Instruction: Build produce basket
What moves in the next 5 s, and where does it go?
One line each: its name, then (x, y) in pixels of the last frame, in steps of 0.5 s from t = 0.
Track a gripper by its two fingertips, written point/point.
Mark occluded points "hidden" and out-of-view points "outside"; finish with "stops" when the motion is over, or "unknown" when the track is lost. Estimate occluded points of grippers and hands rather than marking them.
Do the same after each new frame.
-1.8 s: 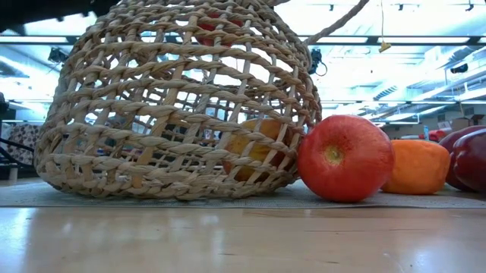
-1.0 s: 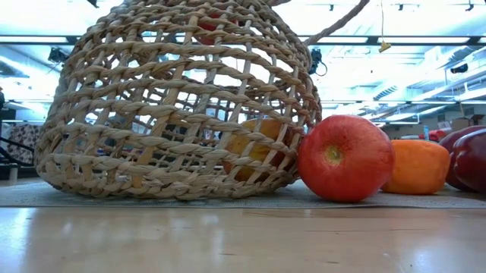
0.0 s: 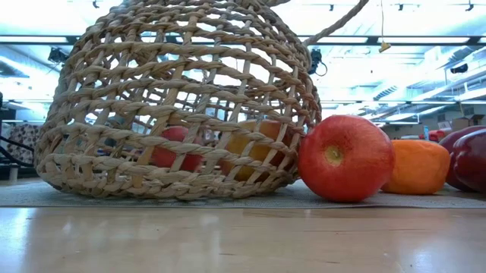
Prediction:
small red apple: (177, 150) (137, 146) (169, 149) (164, 150) (160, 151) stops
bright red apple: (345, 159) (345, 159) (345, 159) (345, 159) (345, 159) (348, 159) (353, 159) (336, 124) (248, 2) hidden hidden
left gripper: outside (170, 17)/(151, 23) (158, 46)/(144, 50) (152, 52)/(140, 56) (147, 58)/(137, 63) (144, 62)/(135, 66) stops
right gripper: outside outside outside outside (339, 103)/(361, 106) (336, 126)/(356, 126) (330, 165)/(346, 158) (314, 126)/(333, 124) outside outside outside

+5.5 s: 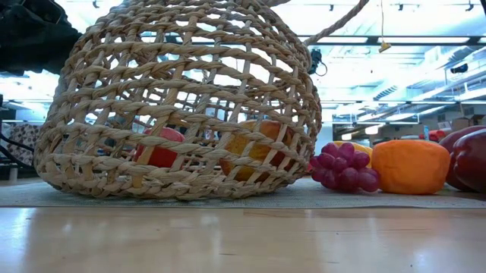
small red apple: (159, 151) (159, 151) (159, 151) (159, 151) (157, 151) (152, 149) (150, 150) stops
bright red apple: hidden hidden (221, 29) (218, 41) (209, 100) (205, 149) (217, 152) (214, 153) (204, 152) stops
right gripper: outside outside (209, 24)/(228, 29) (204, 34)/(226, 40) (192, 72)/(219, 82) (198, 61)/(226, 76) (244, 31)/(267, 38) (273, 59)/(293, 62) (284, 121)/(303, 124) (276, 148)/(299, 150) (279, 159)/(301, 159)

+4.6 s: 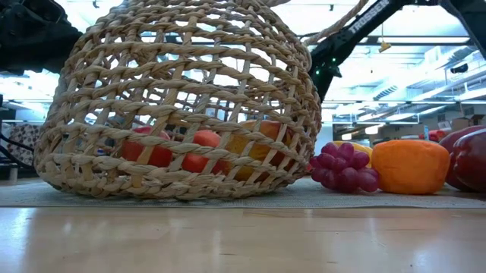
red and yellow apple: (298, 159) (298, 159) (297, 158) (293, 132) (286, 88) (280, 45) hidden hidden hidden hidden hidden
right gripper: (275, 153)/(299, 155) (279, 160)/(301, 160) (282, 159)/(300, 159) (281, 130)/(297, 133) (278, 82)/(291, 90) (275, 34)/(286, 46) outside outside outside outside outside

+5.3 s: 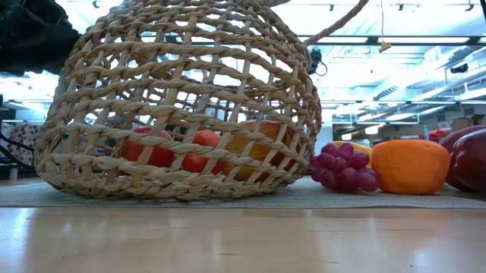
red and yellow apple: hidden hidden hidden hidden hidden (200, 70) (206, 98) (187, 141) (186, 148) (187, 149) (191, 151)
right gripper: outside outside outside outside outside (193, 59)/(214, 73) (197, 72)/(221, 87) (203, 50)/(226, 67) (276, 37)/(291, 45) (330, 77)/(344, 83) (322, 58)/(339, 69)

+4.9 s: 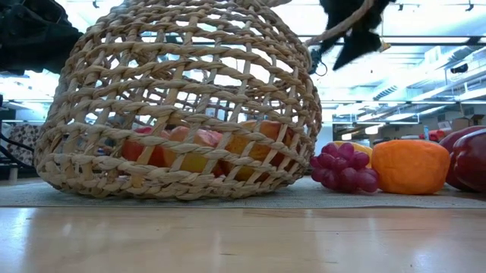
yellow lemon: (349, 158) (349, 158) (349, 158) (349, 158) (349, 158) (350, 159) (348, 152) (342, 107) (337, 41) hidden hidden
right gripper: (315, 61)/(334, 70) (347, 49)/(356, 65) (345, 93)/(357, 105) (350, 72)/(360, 86) (340, 106)/(356, 111) (333, 146)/(349, 144) (336, 155)/(352, 153) (329, 107)/(348, 110) (323, 32)/(343, 44) outside outside

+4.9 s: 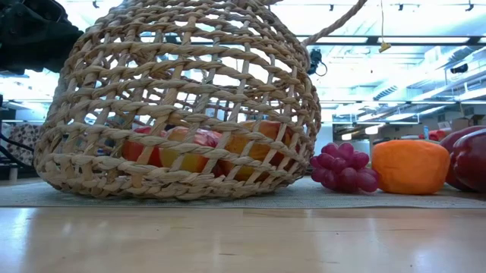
small red apple: (148, 150) (148, 150) (148, 150) (147, 150) (142, 150) (137, 151) (123, 150) (117, 150) stops
right gripper: outside outside outside outside outside outside (183, 59)/(203, 72) outside (247, 33)/(266, 41) (292, 60)/(310, 65) (338, 87)/(355, 89)

